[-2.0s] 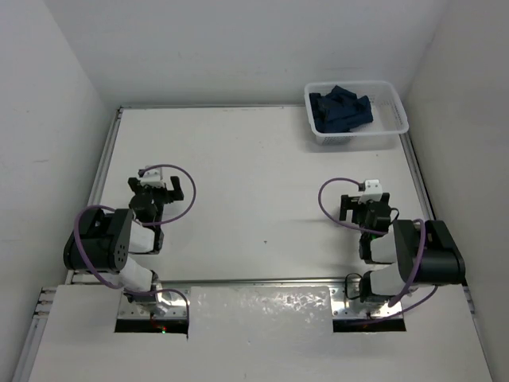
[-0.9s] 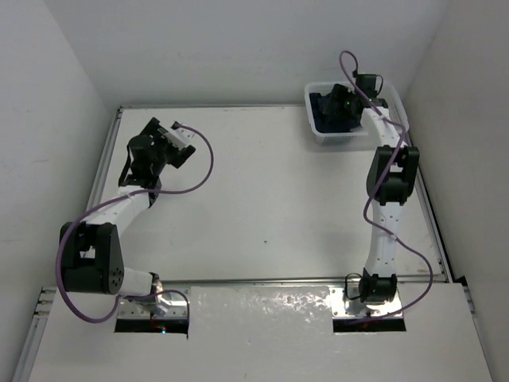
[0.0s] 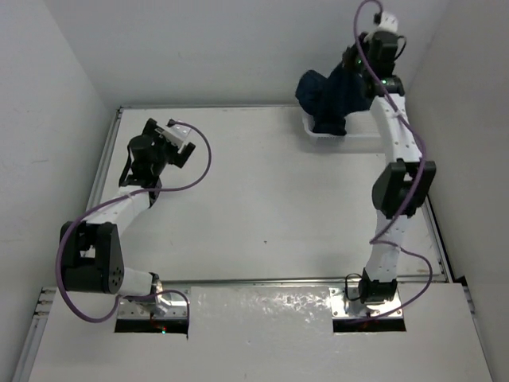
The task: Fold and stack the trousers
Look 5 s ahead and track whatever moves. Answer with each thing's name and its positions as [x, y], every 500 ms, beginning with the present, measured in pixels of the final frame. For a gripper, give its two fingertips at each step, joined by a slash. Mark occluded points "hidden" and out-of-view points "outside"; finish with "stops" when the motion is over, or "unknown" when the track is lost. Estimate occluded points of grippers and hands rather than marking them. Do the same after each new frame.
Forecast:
dark blue denim trousers: [334, 95] [301, 115] [251, 227] [249, 232] [249, 229] [248, 227] [234, 211] [143, 116] [192, 151] [227, 188] [232, 193]
robot's left gripper: [159, 129]/[184, 144] [148, 125]/[177, 131] [91, 111]/[119, 111] [162, 170]/[180, 178] [181, 175]/[199, 186] [198, 186]/[213, 201] [182, 162]/[182, 162] [137, 32]/[137, 32] [231, 189]/[231, 189] [170, 159]/[183, 179] [146, 183]/[169, 187]
robot's right gripper: [346, 50]/[346, 50] outside [232, 116]/[232, 116] [200, 207]/[206, 184] [269, 155]/[275, 152] [262, 183]/[279, 174] [262, 153]/[262, 153] [277, 44]/[277, 44] [286, 125]/[295, 122] [283, 153]/[290, 151] [280, 173]/[302, 170]

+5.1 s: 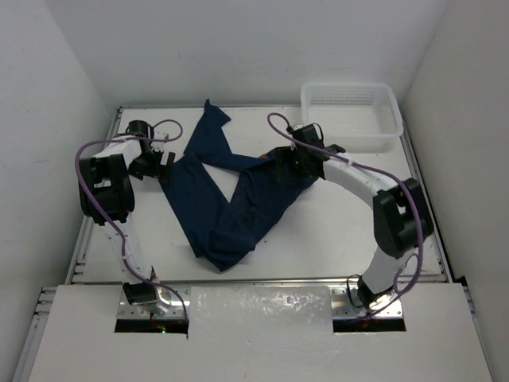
dark blue denim trousers: [232, 193] [232, 193] [232, 193] [236, 193] [269, 177] [288, 170] [262, 188] [262, 188] [262, 188] [251, 178] [235, 161]
robot's left gripper: [144, 179]/[167, 183] [152, 177]/[173, 180] [175, 179]/[175, 179] [167, 172]/[167, 172] [157, 131]/[157, 131] [140, 144]/[140, 144] [128, 160]/[128, 160] [128, 162]/[128, 162] [127, 165]/[127, 165] [120, 165]/[120, 165] [42, 94]/[42, 94]
robot's right gripper: [279, 177]/[301, 174] [283, 187]/[306, 188] [290, 197]/[312, 205] [289, 183]/[289, 183] [337, 123]/[337, 123] [269, 128]/[281, 123] [287, 148]/[312, 141] [350, 196]/[366, 207] [354, 186]/[360, 191] [356, 183]/[356, 183] [294, 64]/[294, 64]

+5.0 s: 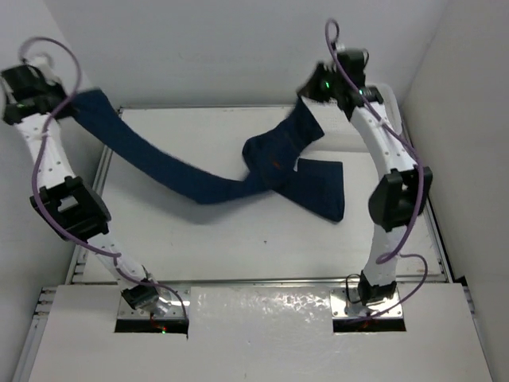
dark blue denim trousers: [235, 163] [234, 115] [277, 185] [285, 189] [275, 223] [275, 223] [275, 221] [275, 216] [274, 210] [272, 209] [270, 209]
robot's left gripper: [70, 108]/[70, 108] [8, 63]/[8, 63] [85, 179]/[85, 179] [86, 191]/[86, 191] [81, 232]/[105, 231] [183, 135]/[195, 142] [259, 184]/[269, 192] [269, 196]/[269, 196] [245, 142]/[245, 142] [221, 98]/[223, 110] [193, 107]/[204, 119]
robot's right gripper: [301, 89]/[301, 89] [357, 88]/[357, 88] [390, 187]/[390, 187] [408, 213]/[408, 213] [400, 245]/[415, 267] [382, 176]/[396, 183] [361, 204]/[374, 211] [357, 211]/[372, 219] [363, 208]/[373, 216] stops

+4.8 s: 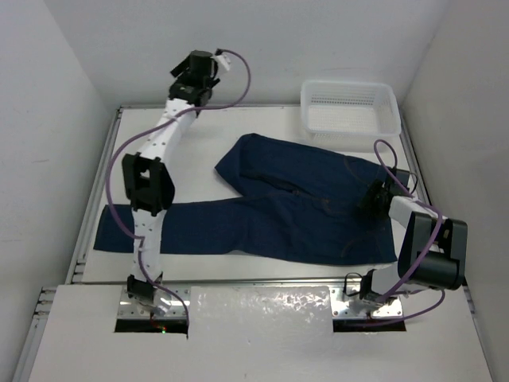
dark blue denim trousers: [270, 208] [270, 209] [270, 209] [267, 211] [266, 212] [266, 212] [266, 212] [266, 210] [265, 210] [262, 210] [259, 210]
robot's left gripper: [180, 73]/[191, 86] [228, 170]/[240, 182] [220, 180]/[220, 180] [152, 121]/[161, 124] [171, 153]/[176, 158] [165, 184]/[181, 186] [185, 195]/[190, 195] [151, 143]/[151, 143] [130, 155]/[130, 155] [138, 141]/[154, 155] [82, 112]/[104, 115]
robot's right gripper: [360, 206]/[371, 214] [358, 212]/[373, 220] [359, 217]/[375, 225] [360, 217]/[376, 225] [359, 216]/[376, 224] [359, 216]/[376, 224] [361, 210]/[378, 218] [358, 216]/[376, 224] stops

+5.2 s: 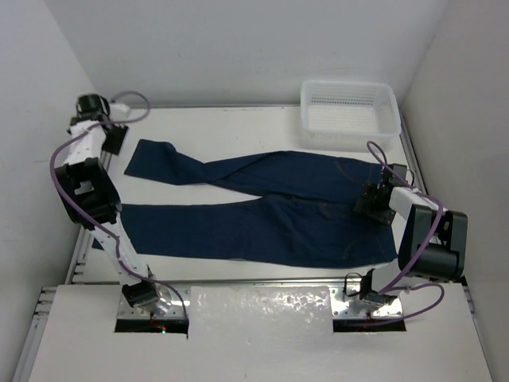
robot's left gripper: [106, 148]/[116, 152] [113, 162]/[127, 175] [125, 163]/[139, 175] [134, 175]/[134, 175] [125, 185]/[125, 185] [105, 169]/[121, 176] [110, 184]/[123, 181] [123, 186]/[123, 186] [110, 180]/[110, 180] [112, 147]/[112, 147] [108, 146]/[108, 146]
robot's right gripper: [357, 213]/[374, 221] [357, 210]/[375, 218] [361, 203]/[379, 211] [365, 200]/[383, 208] [364, 197]/[383, 205] [362, 198]/[380, 206] [361, 199]/[379, 207] [361, 199]/[379, 207] [361, 198]/[379, 205] [339, 183]/[358, 188] [335, 184]/[353, 188]

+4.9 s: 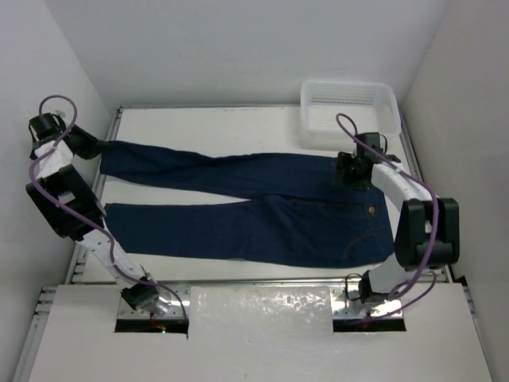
robot's left gripper: [108, 145]/[108, 145] [106, 157]/[113, 143] [82, 162]/[108, 161] [101, 242]/[112, 256] [96, 236]/[105, 253] [97, 246]/[97, 246] [91, 250]/[93, 253] [95, 191]/[98, 192] [121, 236]/[123, 236] [106, 247]/[110, 247] [86, 146]/[96, 145]
robot's right gripper: [336, 184]/[354, 188] [338, 182]/[355, 188] [376, 192]/[399, 207] [371, 238]/[392, 257] [366, 243]/[383, 261] [376, 251]/[376, 251] [385, 254]/[387, 258] [399, 214]/[412, 227] [367, 221]/[370, 223] [368, 225]/[371, 227] [370, 156]/[385, 163]

